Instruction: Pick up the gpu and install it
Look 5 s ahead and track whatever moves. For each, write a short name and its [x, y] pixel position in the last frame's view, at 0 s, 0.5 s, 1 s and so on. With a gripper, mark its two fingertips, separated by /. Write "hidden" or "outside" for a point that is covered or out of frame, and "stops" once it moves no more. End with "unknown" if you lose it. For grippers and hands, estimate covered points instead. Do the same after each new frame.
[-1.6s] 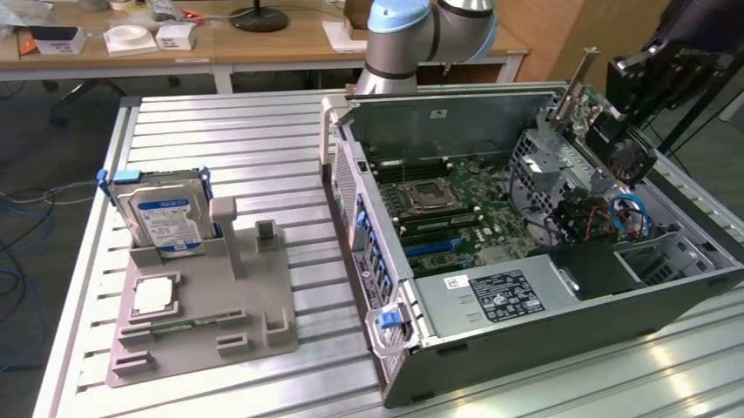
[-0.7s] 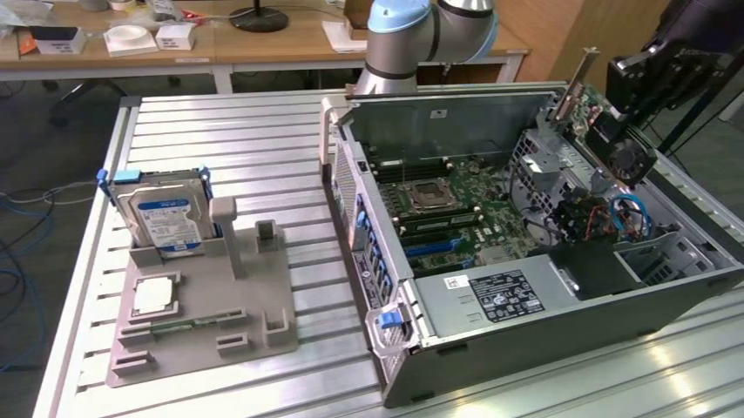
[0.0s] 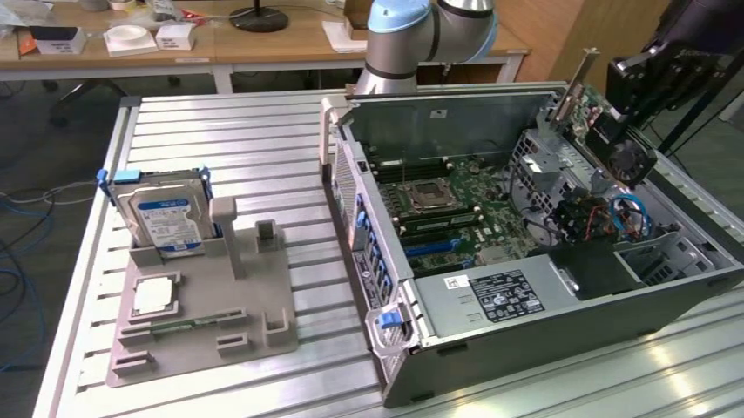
graphics card: [601, 130] [592, 134] [580, 137] [562, 139] [543, 140] [525, 140] [511, 138] [501, 136] [493, 134] [486, 133] [478, 131]
gripper: [622, 133]/[611, 134] [614, 138]/[602, 138] [598, 140]/[586, 140] [573, 143]/[561, 143] [556, 144]/[543, 145] [533, 141]/[520, 142] [521, 139]/[508, 140] [510, 137]/[497, 138] [495, 134]/[482, 134] [490, 132]/[477, 132] [489, 132]/[476, 133]

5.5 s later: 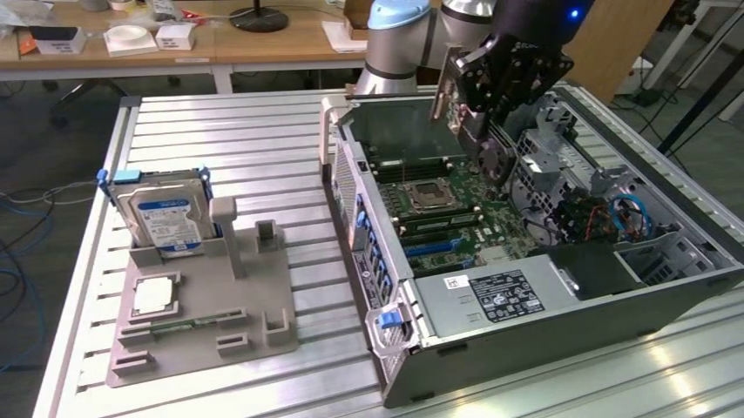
graphics card: [477, 130] [475, 130] [473, 130] [471, 131] [468, 132] [465, 132] [463, 133] [461, 133] stops

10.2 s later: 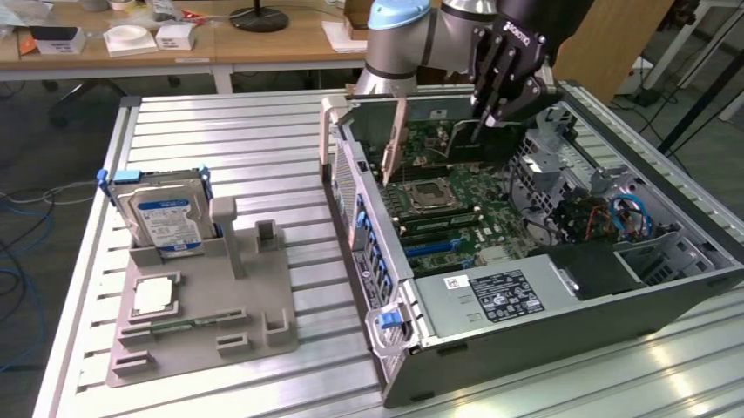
graphics card: [455, 140] [459, 139] [463, 139] [466, 140] [469, 142] [470, 148] [472, 154] [471, 157] [470, 159] [468, 163] [467, 169]
gripper: [472, 131]/[478, 140] [477, 128]/[483, 137] [479, 127]/[485, 136] [481, 128]/[487, 137] [484, 133]/[489, 142] [487, 139]/[492, 148] [488, 144]/[494, 153] [487, 148]/[492, 157] [486, 149]/[492, 158] [484, 154]/[489, 163] [482, 160]/[488, 169]

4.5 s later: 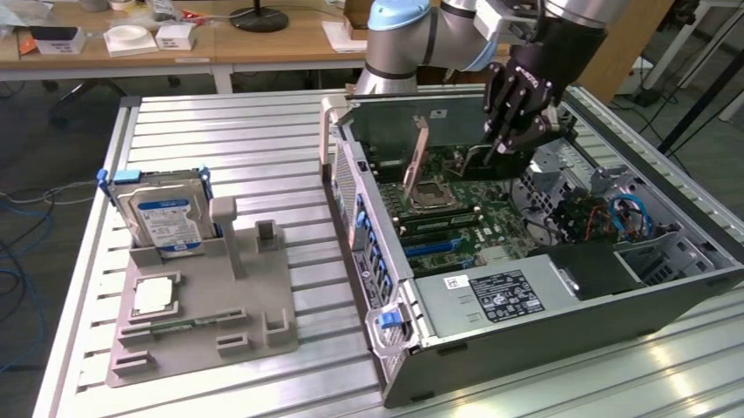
graphics card: [468, 163] [467, 169] [466, 177] [464, 185] [463, 193] [461, 199] [460, 202] [459, 204] [458, 209] [455, 215] [452, 219]
gripper: [484, 154]/[489, 163] [482, 160]/[488, 169] [483, 169]/[488, 178] [482, 177]/[487, 186] [481, 183]/[486, 192] [478, 188]/[483, 197] [479, 190]/[484, 199] [478, 193]/[483, 202] [474, 198]/[479, 207] [471, 203]/[476, 213] [468, 209]/[472, 218]

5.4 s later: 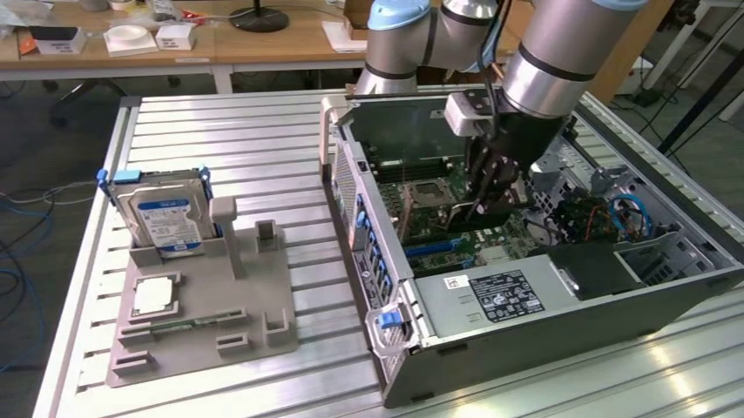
graphics card: [452, 219] [443, 220] [438, 221] [435, 223] [432, 219] [433, 220] [435, 223] [437, 226] [436, 228] stops
gripper: [468, 209]/[472, 218] [458, 211]/[462, 221] [451, 214]/[455, 223] [449, 213]/[453, 223] [446, 208]/[450, 218] [448, 212]/[452, 221] [449, 215]/[453, 224] [452, 217]/[456, 226] [452, 219]/[456, 228] [452, 223]/[456, 232] [447, 225]/[451, 234]

